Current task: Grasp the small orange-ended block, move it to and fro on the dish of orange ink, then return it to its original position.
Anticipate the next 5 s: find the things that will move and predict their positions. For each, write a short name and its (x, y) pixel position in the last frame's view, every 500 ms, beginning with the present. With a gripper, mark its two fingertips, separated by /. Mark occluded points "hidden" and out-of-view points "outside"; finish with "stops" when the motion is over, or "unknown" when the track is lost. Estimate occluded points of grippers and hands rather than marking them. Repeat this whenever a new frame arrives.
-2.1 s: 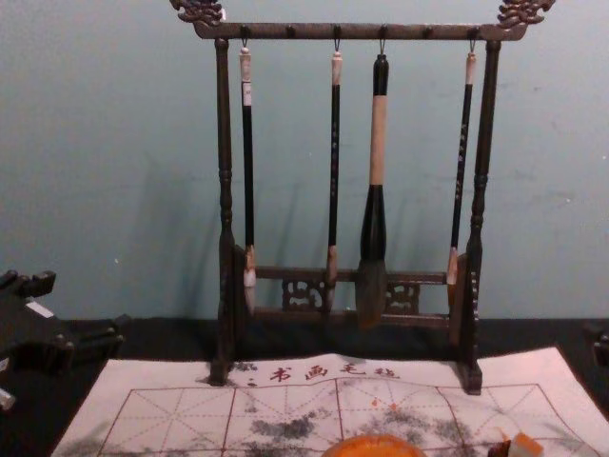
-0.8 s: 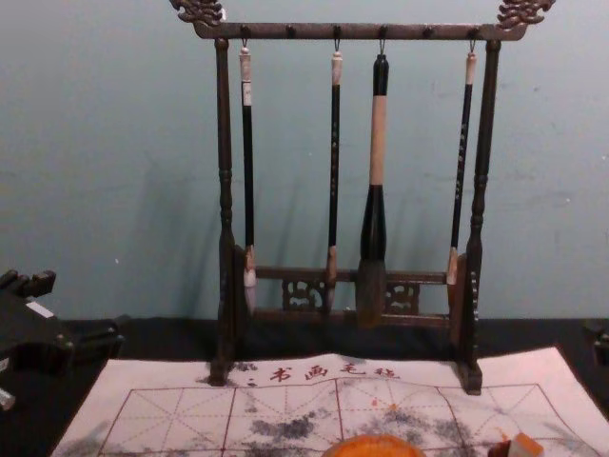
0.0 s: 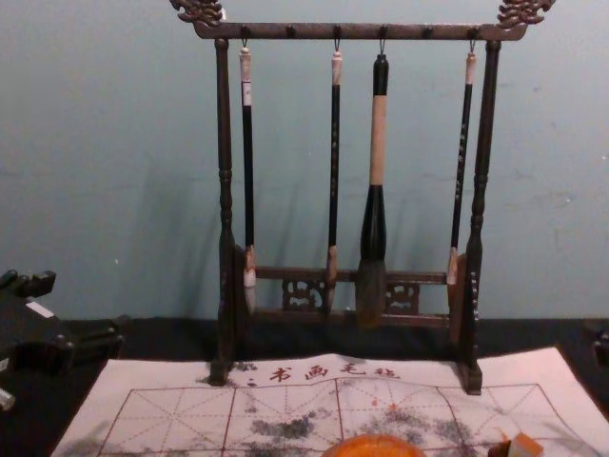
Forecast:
robot's right gripper: (593, 328)/outside (589, 293)/outside (546, 377)/(601, 313) outside/(571, 392) outside/(554, 410) outside/(547, 415) outside/(549, 415) outside/(541, 421) (518, 455)/(532, 436) (526, 450)/(532, 443) (526, 436)/(531, 429)

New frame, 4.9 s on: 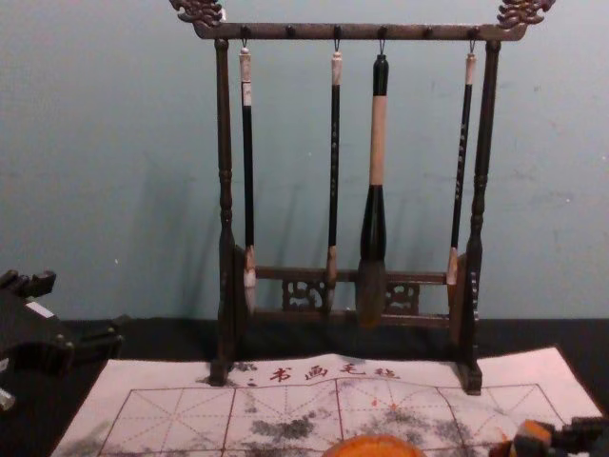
small orange-ended block: (528, 444) (519, 413) (482, 360) (421, 388) (405, 402) (389, 416) (381, 428) (405, 428) (411, 440) (395, 446) (388, 444)
robot's right gripper: (526, 442)/(531, 435) (530, 400)/(536, 394) (482, 334)/(488, 328) (414, 378)/(419, 371) (380, 414)/(384, 406) (366, 418)/(371, 410) (376, 411)/(381, 403) (401, 409)/(405, 402) (412, 436)/(417, 428) (390, 452)/(394, 443) (369, 437)/(374, 428)

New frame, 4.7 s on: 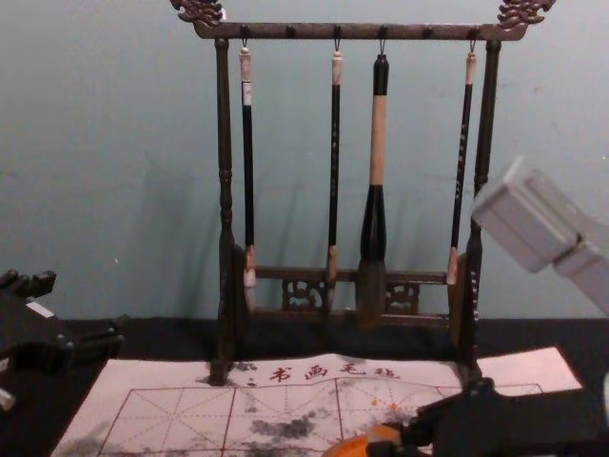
small orange-ended block: (383, 447) (392, 442) (400, 437) (408, 432) (398, 440) (375, 445) (358, 442) (358, 429) (380, 419) (403, 424) (392, 439)
robot's right gripper: (379, 448)/(384, 440) (370, 426)/(374, 418) (390, 405)/(394, 398) (403, 419)/(407, 412) (398, 436)/(402, 427) (369, 452)/(374, 444) (346, 444)/(350, 436) (351, 415)/(357, 408) (377, 396)/(382, 390) (399, 405)/(404, 398) (391, 440)/(396, 432)

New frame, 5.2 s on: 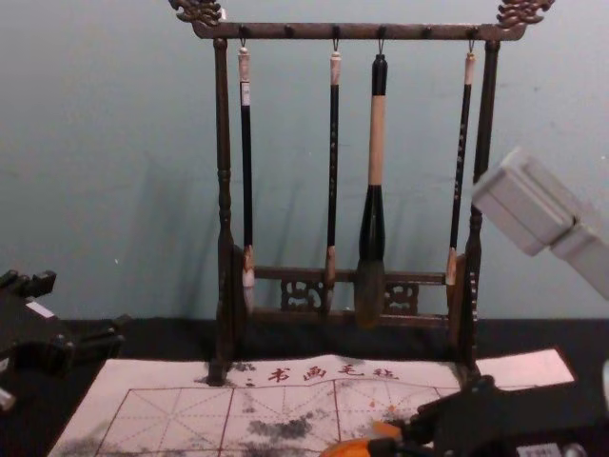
small orange-ended block: (385, 445) (379, 434) (400, 430) (434, 410) (468, 389) (497, 376) (509, 396) (521, 416) (524, 432) (521, 440) (521, 442)
robot's right gripper: (380, 446)/(385, 438) (373, 425)/(377, 417) (395, 415)/(399, 408) (388, 432)/(392, 424) (416, 375)/(422, 368) (509, 352)/(514, 346) (541, 378)/(546, 371) (532, 400)/(537, 393) (521, 418)/(526, 412) (516, 440)/(521, 433) (517, 441)/(521, 434)

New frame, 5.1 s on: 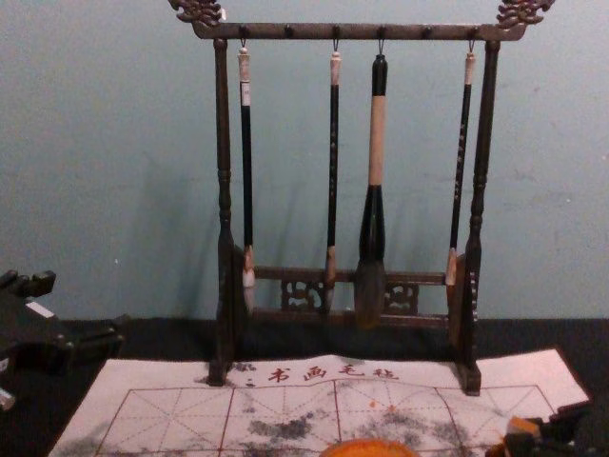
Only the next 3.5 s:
small orange-ended block: (521, 442) (529, 443) (537, 443) (542, 444) stops
robot's right gripper: (516, 441)/(521, 433) (502, 454)/(524, 420) outside/(535, 407) (492, 383)/(544, 329) (553, 329)/outside (577, 383)/outside stops

